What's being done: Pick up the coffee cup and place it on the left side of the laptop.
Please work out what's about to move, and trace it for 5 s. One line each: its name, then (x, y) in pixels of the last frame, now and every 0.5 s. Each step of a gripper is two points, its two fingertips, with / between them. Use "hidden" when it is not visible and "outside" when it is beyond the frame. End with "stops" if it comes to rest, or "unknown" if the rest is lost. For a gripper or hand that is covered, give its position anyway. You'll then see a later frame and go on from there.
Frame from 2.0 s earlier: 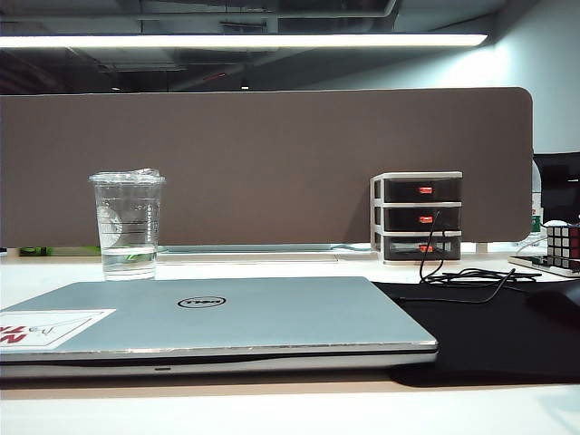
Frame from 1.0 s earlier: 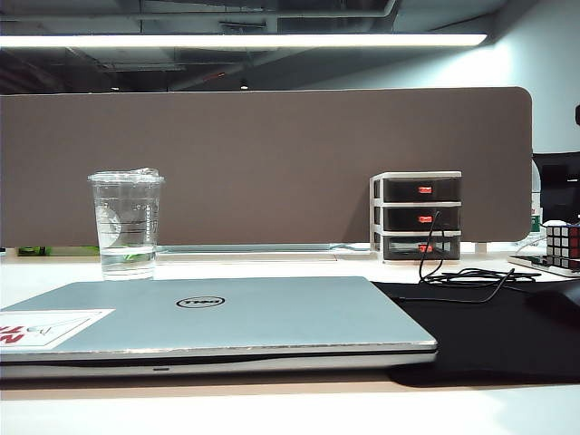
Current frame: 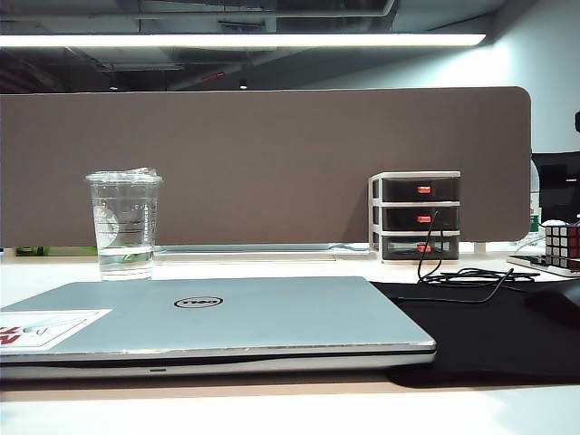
clear plastic lidded cup: (126, 225) (126, 225) (126, 225) (126, 225) (126, 225) (126, 225) (126, 225) (126, 225) (126, 225) (126, 225) (103, 219)
robot's left gripper: outside outside outside/(37, 59) (20, 134)/(76, 122) (46, 191)/(98, 187) (75, 231)/(120, 227) (94, 231)/(134, 228) (109, 228)/(147, 225) (121, 221)/(159, 218) (121, 221)/(158, 218) (110, 220)/(143, 215)

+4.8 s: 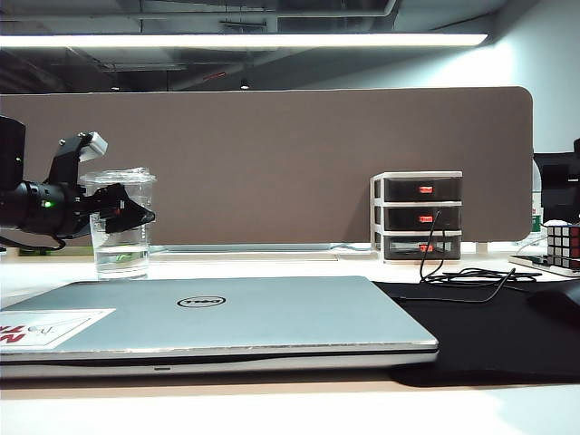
clear plastic lidded cup: (120, 224) (77, 212) (29, 231) (12, 230) stops
robot's left gripper: (118, 221)/(151, 217) (82, 208)/(117, 202) (26, 226)/(69, 219) outside/(29, 221) outside/(25, 216) outside/(24, 214) outside/(3, 246) outside outside outside outside

